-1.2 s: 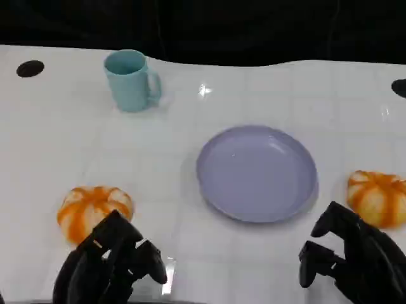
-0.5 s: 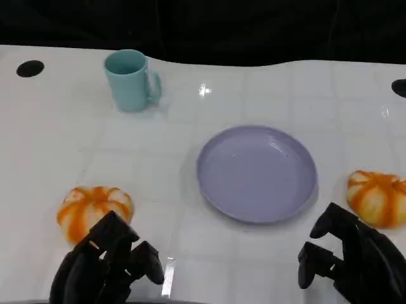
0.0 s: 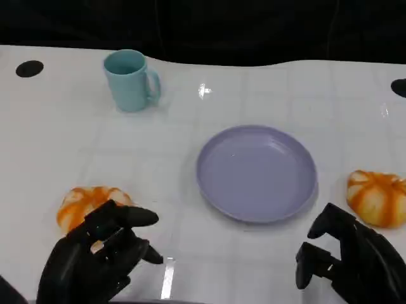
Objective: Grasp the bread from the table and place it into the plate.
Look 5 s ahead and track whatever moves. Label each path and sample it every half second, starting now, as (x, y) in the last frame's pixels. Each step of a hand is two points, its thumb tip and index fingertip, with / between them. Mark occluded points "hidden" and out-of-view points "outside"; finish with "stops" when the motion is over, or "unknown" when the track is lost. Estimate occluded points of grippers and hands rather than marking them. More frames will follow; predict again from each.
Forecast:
orange-striped bread bun: (95, 215) (95, 215) (95, 215) (95, 215) (95, 214) (97, 205) (98, 195) (105, 182) (129, 150) (171, 129) (222, 132)
left robot hand: (161, 262)/(157, 219) (153, 256)/(151, 183) (133, 256)/(137, 172) (117, 249)/(128, 179) (103, 239)/(117, 192) (100, 229)/(116, 186) (101, 220)/(116, 181) (113, 208)/(120, 171) (136, 179)/(142, 140) (174, 157)/(183, 118) (221, 159)/(234, 121)

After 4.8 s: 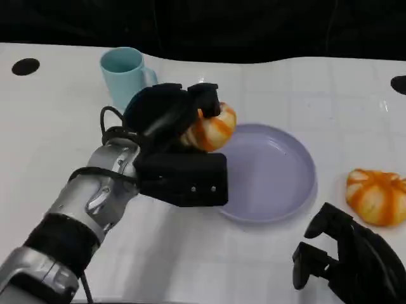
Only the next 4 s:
orange-striped bread bun: (202, 125) (251, 142) (260, 168) (268, 189) stops
left robot hand: (203, 154)/(214, 115) (247, 167)/(263, 131) (250, 170)/(267, 130) (250, 172)/(268, 128) (239, 170)/(254, 122) (226, 175)/(235, 125) (202, 208)/(197, 162) (179, 242)/(160, 199) (160, 269)/(129, 229)
right robot hand: (298, 288)/(306, 236) (298, 291)/(306, 240) (296, 294)/(305, 243) (295, 297)/(304, 245) (296, 295)/(305, 243) (297, 293)/(306, 242) stops

